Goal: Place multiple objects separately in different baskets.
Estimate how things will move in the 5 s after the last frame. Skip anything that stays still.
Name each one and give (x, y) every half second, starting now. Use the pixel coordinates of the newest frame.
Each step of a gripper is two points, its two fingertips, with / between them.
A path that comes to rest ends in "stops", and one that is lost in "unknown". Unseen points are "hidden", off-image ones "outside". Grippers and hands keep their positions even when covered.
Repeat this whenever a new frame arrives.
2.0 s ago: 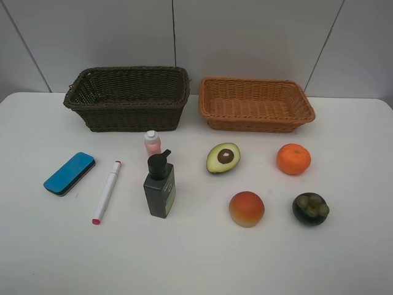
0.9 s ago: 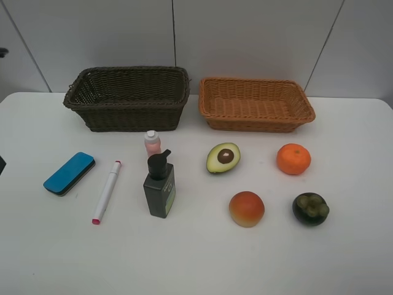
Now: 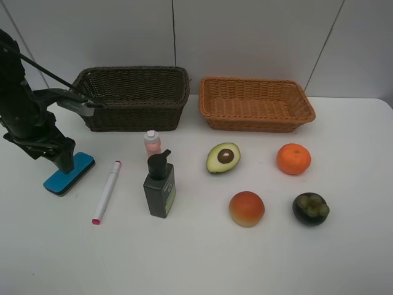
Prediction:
blue whiteboard eraser: (69, 174) (69, 174) (68, 175) (69, 160) (74, 128) (79, 96) (90, 87) (106, 103) (106, 103) hidden hidden
left gripper: (36, 159)/(69, 173) (50, 168)/(81, 179) (57, 171)/(83, 181) (61, 156)/(83, 164) (65, 126)/(88, 131) (70, 96)/(92, 98) (69, 78)/(96, 77) (62, 77)/(101, 72) (41, 132)/(86, 127) (64, 171)/(109, 173) (83, 181)/(123, 185)

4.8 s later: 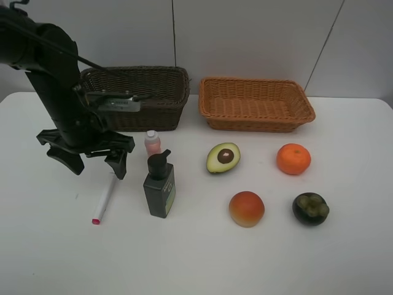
white marker with red ends: (107, 192) (107, 192) (107, 192) (105, 177) (96, 103) (95, 66) (104, 102) (121, 103) (122, 103) hidden hidden
left gripper: (79, 175)/(121, 179) (87, 187)/(126, 192) (93, 187)/(127, 190) (100, 173)/(113, 175) (92, 100)/(104, 99) (90, 64)/(101, 63) (86, 82)/(110, 79) (79, 79)/(115, 74) (87, 76)/(126, 70) (120, 128)/(167, 141) (115, 161)/(166, 179)

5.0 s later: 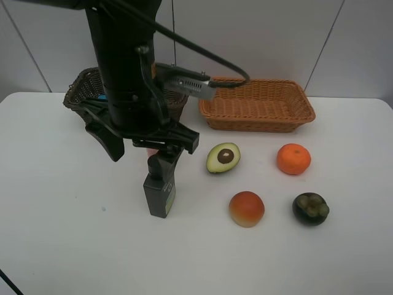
dark green pump bottle: (160, 186) (160, 186) (161, 184) (166, 177) (150, 137) (113, 60) (120, 76) (129, 100) (126, 101) stops
left gripper: (115, 161)/(166, 179) (136, 177)/(181, 195) (144, 183)/(185, 200) (150, 177)/(181, 190) (137, 138)/(160, 145) (101, 65)/(120, 63) (104, 75)/(127, 70) (107, 86)/(137, 80) (109, 93)/(143, 85) (119, 115)/(157, 111) (128, 137)/(170, 136)

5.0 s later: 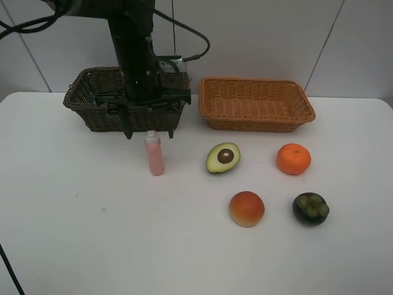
pink bottle with white cap: (154, 153) (154, 153) (154, 153) (154, 147) (136, 88) (138, 76) (151, 96) stops
left gripper: (129, 139)/(171, 138) (129, 159)/(169, 160) (139, 163)/(164, 163) (144, 155)/(162, 155) (129, 96)/(145, 93) (120, 78)/(142, 74) (118, 89)/(148, 85) (114, 85)/(145, 82) (110, 81)/(142, 79) (24, 89)/(48, 85) outside

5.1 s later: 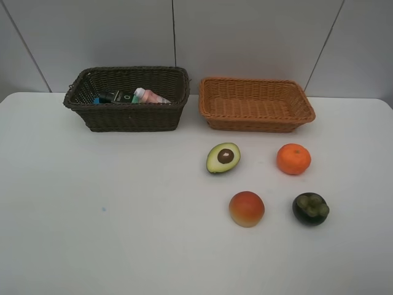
right gripper: outside outside outside outside outside outside outside (335, 173)/(385, 175) (308, 187)/(351, 184) (300, 194)/(342, 193) (292, 201)/(333, 201)

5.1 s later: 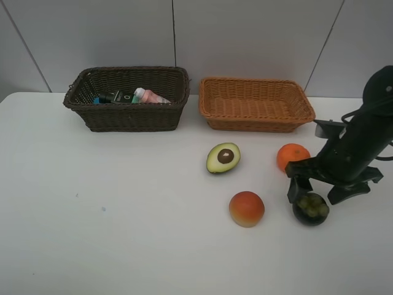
dark mangosteen: (311, 209) (311, 209) (314, 211) (310, 146) (299, 119) (287, 107) (286, 100) (284, 96) stops
right gripper: (290, 202)/(331, 203) (289, 212)/(330, 214) (294, 217)/(330, 218) (292, 153)/(325, 152) (283, 125)/(313, 123) (274, 111)/(300, 109) (281, 98)/(312, 100) (292, 120)/(326, 122) (277, 155)/(312, 151) (277, 159)/(309, 152) (276, 159)/(308, 152)

